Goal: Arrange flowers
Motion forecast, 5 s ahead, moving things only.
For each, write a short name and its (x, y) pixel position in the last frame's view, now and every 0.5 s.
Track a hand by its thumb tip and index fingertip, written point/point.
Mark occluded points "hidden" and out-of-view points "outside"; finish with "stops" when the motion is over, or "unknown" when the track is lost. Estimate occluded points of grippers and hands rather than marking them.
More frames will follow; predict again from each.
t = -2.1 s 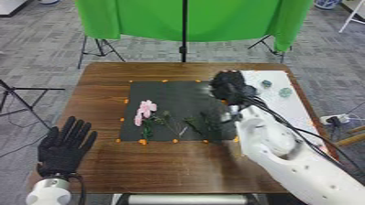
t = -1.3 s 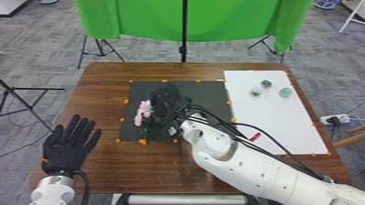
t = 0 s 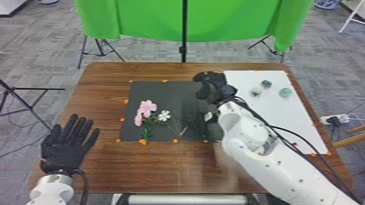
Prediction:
pale blue flower: (255, 92) hidden (232, 93) (196, 104) (179, 111) (184, 113) (184, 116) stops
round teal flower: (285, 92) hidden (285, 92) (285, 92) (285, 92) (285, 92) (285, 92) (285, 92) hidden hidden (279, 100)
left hand: (57, 126)/(75, 115) (55, 129)/(72, 118) (56, 128)/(73, 117) (57, 127)/(75, 117) (52, 130)/(70, 119) (48, 131)/(66, 121) (48, 131)/(66, 120) (49, 130)/(66, 119) (52, 129)/(69, 119) (58, 128)/(75, 117) (64, 126)/(81, 116)
right hand: (198, 96)/(194, 79) (253, 94)/(254, 84) (239, 94)/(238, 87) (198, 105)/(195, 98) (180, 112)/(177, 106) (185, 114)/(181, 107) (186, 117)/(181, 109) (206, 112)/(204, 100) (250, 98)/(254, 82) (265, 100)/(266, 89) (279, 102)/(277, 97)

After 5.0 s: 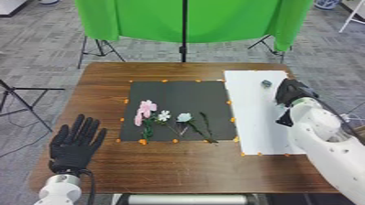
round teal flower: (279, 100) (209, 106) (203, 112) (199, 121) stops
dark blue flower: (266, 84) (266, 84) (266, 84) (266, 84) (266, 84) (266, 84) (267, 87) (257, 95) (232, 108) (225, 125) (223, 125)
left hand: (64, 126)/(81, 116) (67, 126)/(83, 115) (66, 125)/(82, 114) (65, 124)/(83, 114) (64, 124)/(82, 114) (62, 124)/(81, 113) (65, 122)/(83, 112) (68, 121)/(86, 111) (70, 120)/(87, 110) (69, 121)/(87, 111) (66, 121)/(84, 111)
right hand: (279, 102)/(277, 97) (211, 106)/(208, 101) (204, 112)/(200, 106) (196, 120)/(195, 112) (224, 102)/(226, 91) (253, 84)/(256, 71) (264, 88)/(264, 79) (257, 97)/(254, 92) (233, 110)/(230, 104) (226, 127)/(221, 121) (224, 109)/(224, 100)

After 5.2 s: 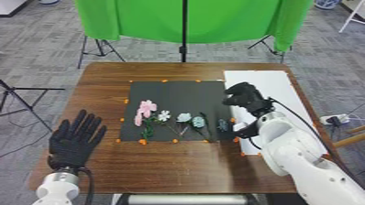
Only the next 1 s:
left hand: (65, 121)/(83, 111) (43, 113)/(68, 101) (38, 103)/(63, 91)
right hand: (224, 102)/(225, 92) (252, 89)/(254, 67) (272, 105)/(271, 79)

